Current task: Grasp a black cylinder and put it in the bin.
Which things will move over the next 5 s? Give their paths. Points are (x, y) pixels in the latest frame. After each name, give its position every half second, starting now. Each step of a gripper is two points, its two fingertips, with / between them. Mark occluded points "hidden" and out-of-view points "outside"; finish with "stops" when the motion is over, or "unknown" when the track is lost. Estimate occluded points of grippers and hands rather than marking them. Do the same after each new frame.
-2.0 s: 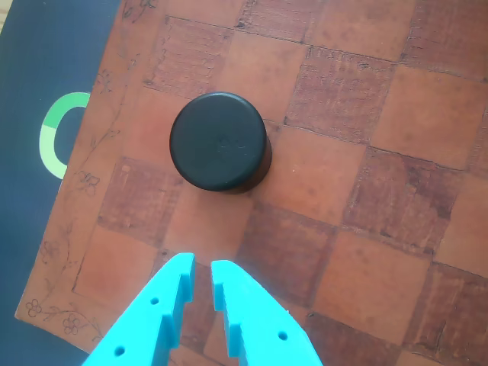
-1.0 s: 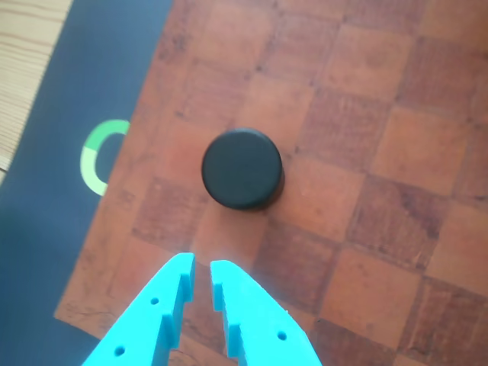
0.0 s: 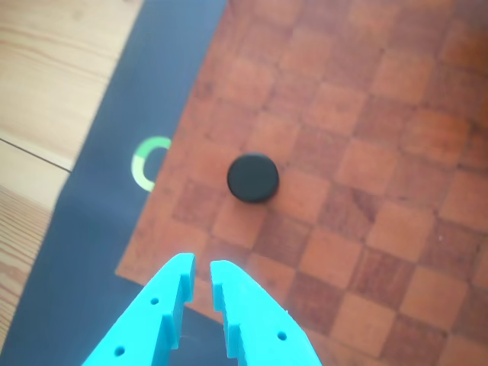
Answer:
black cylinder: (253, 178) (263, 188) (273, 213) (281, 242) (262, 246) (261, 257) (257, 275) (252, 275) stops
turquoise gripper: (188, 255)/(217, 262) (188, 255)/(235, 260) (188, 255)/(296, 255) (188, 255)/(364, 259) (188, 255)/(371, 261) (188, 255)/(351, 259) (188, 255)/(319, 255) (188, 255)/(313, 256) stops

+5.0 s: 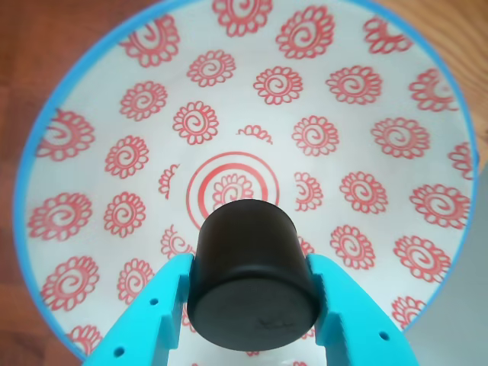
black cylinder: (252, 276) (258, 176) (252, 99) (326, 93) (410, 58) (469, 9) hidden hidden hidden hidden hidden
turquoise gripper: (188, 255)/(313, 255) (188, 255)/(362, 260) (188, 255)/(245, 258) (188, 255)/(227, 261) (188, 255)/(217, 262) stops

